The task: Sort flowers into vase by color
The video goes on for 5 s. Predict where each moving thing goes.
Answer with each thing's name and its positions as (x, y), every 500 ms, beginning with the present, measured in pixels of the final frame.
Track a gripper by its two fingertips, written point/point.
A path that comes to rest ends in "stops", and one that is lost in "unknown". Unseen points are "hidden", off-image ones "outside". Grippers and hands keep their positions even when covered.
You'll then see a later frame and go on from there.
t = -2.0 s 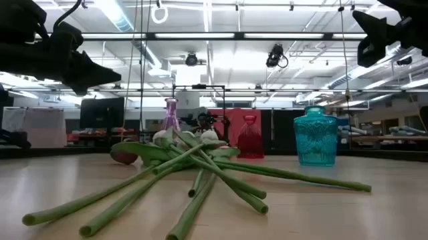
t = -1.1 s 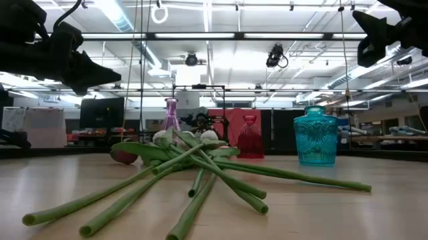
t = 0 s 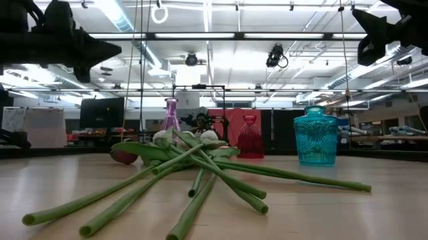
white tulip: (197, 162) (197, 162) (197, 162) (197, 162) (197, 162) (197, 162) (197, 162) (197, 162) (198, 162) (182, 153) (170, 103)
white tulip: (214, 165) (214, 165) (214, 165) (214, 165) (214, 165) (214, 165) (214, 165) (214, 165) (215, 165) (231, 164) (226, 168)
white tulip: (205, 157) (205, 157) (205, 157) (205, 157) (205, 157) (205, 157) (205, 157) (205, 157) (205, 157) (213, 155) (226, 157)
red tulip: (197, 151) (197, 151) (197, 151) (197, 151) (197, 151) (197, 151) (197, 151) (197, 151) (197, 151) (211, 155) (209, 157)
dark red tulip: (217, 164) (217, 164) (217, 164) (217, 164) (217, 164) (217, 164) (217, 164) (217, 164) (217, 164) (229, 161) (221, 162)
pink tulip: (204, 188) (204, 188) (204, 188) (204, 188) (204, 188) (204, 188) (204, 188) (204, 188) (204, 188) (202, 187) (185, 185)
pink tulip: (152, 181) (152, 181) (152, 181) (152, 181) (152, 181) (152, 181) (152, 181) (152, 181) (152, 181) (173, 181) (155, 181)
robot's left gripper: (122, 50)/(122, 49) (121, 43)/(121, 43) (120, 41)/(120, 41) (152, 42)/(152, 41) (162, 65)/(163, 65) (141, 84)/(142, 82) (162, 134)/(164, 132) (151, 151)/(172, 136) (166, 157)/(182, 144) (182, 153)/(183, 152) (176, 94)/(177, 93)
robot's right gripper: outside/(355, 13) outside (347, 14)/(338, 28) (323, 30)/(320, 40) (317, 52)/(316, 59) (304, 46)/(304, 50) (297, 44)/(299, 48) (295, 48)/(297, 52) stops

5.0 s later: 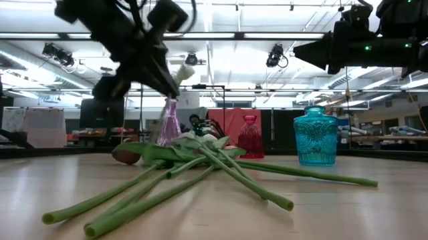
white tulip: (170, 103) (179, 35) (173, 36) (167, 40) (166, 59) (165, 69) stops
robot's left gripper: (176, 94)/(177, 93) (183, 35)/(183, 35) (162, 29)/(162, 28) (177, 52)/(177, 51) (162, 73)/(169, 67) (156, 36)/(162, 31) (169, 93)/(177, 80) (201, 146)/(221, 130) (194, 150)/(215, 135) (193, 154)/(212, 143) (199, 168)/(209, 163)

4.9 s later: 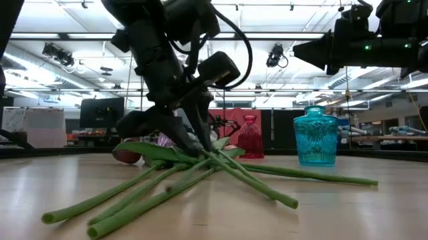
white tulip: (229, 169) (227, 151) (203, 83) (187, 34) (191, 30) (192, 42) (183, 63) (181, 70) (181, 72) stops
white tulip: (229, 159) (199, 159) (194, 157) (199, 156) stops
red tulip: (209, 161) (202, 158) (199, 156) stops
pink tulip: (186, 185) (173, 182) (169, 181) stops
pink tulip: (157, 179) (139, 178) (132, 178) stops
tulip with long green stem: (126, 185) (109, 183) (102, 182) stops
robot's left gripper: (196, 162)/(208, 155) (216, 155)/(217, 154) (205, 76)/(205, 76) (192, 22)/(192, 22) (200, 12)/(200, 12) (199, 33)/(199, 33) (187, 63)/(187, 63) (172, 81)/(179, 81) (179, 69)/(185, 65) (209, 113)/(219, 101) (219, 143)/(236, 134)

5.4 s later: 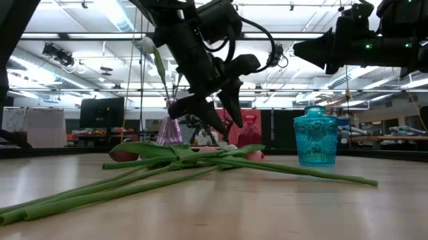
white tulip: (160, 73) (160, 73) (160, 73) (160, 73) (160, 73) (160, 73) (160, 73) (160, 73) (160, 73) (154, 73) (141, 73)
white tulip: (181, 75) (181, 75) (181, 75) (181, 75) (181, 75) (181, 75) (181, 75) (181, 75) (181, 75) (171, 75) (154, 75)
white tulip: (199, 156) (199, 156) (199, 156) (201, 155) (208, 117) (210, 52) (201, 23) (193, 35) (183, 50) (171, 66) (159, 71)
purple glass vase: (170, 130) (170, 130) (170, 130) (170, 130) (170, 130) (170, 130) (170, 130) (170, 130) (170, 130) (161, 130) (145, 131)
robot's left gripper: (227, 135)/(242, 128) (231, 143)/(242, 138) (223, 153)/(236, 148) (222, 161)/(233, 157) (239, 130)/(240, 129) (225, 11)/(226, 11) outside outside (197, 7)/(197, 7) (186, 50)/(187, 50) (181, 63)/(187, 61)

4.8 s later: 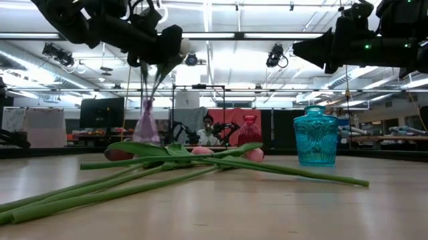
white tulip: (144, 73) (135, 72) stops
white tulip: (163, 75) (154, 67) stops
red tulip: (191, 156) (191, 156) (191, 156) (191, 156) (191, 156) (191, 156) (191, 156) (191, 156) (193, 154) (195, 151) (214, 107)
robot's left gripper: (181, 62)/(184, 61) (172, 55)/(179, 53) (167, 50)/(175, 48) (160, 39)/(172, 38) (178, 22)/(186, 13) (198, 73)/(210, 62) (222, 136)/(241, 128) (222, 151)/(240, 150) (220, 163)/(237, 164) (227, 151)/(229, 152) (240, 108)/(241, 108)

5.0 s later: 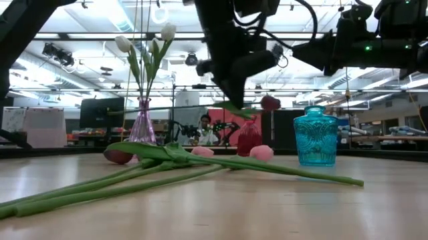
red tulip: (214, 107) (254, 81) (265, 64) (259, 40) (257, 34) (259, 31) (255, 47) (250, 63) (245, 79) (248, 90) (249, 92)
robot's left gripper: (240, 108)/(241, 108) (271, 76)/(272, 76) (277, 55)/(277, 55) (264, 25)/(265, 24) (263, 14)/(263, 14) (265, 11)/(265, 11) (256, 23)/(257, 23) (259, 40)/(260, 40) (246, 62)/(248, 62) (247, 70)/(260, 71) (246, 34)/(260, 37)
robot's right gripper: (294, 49)/(294, 53) (304, 49)/(304, 53) (335, 21)/(325, 27) (321, 35)/(316, 41) (317, 38)/(313, 43) stops

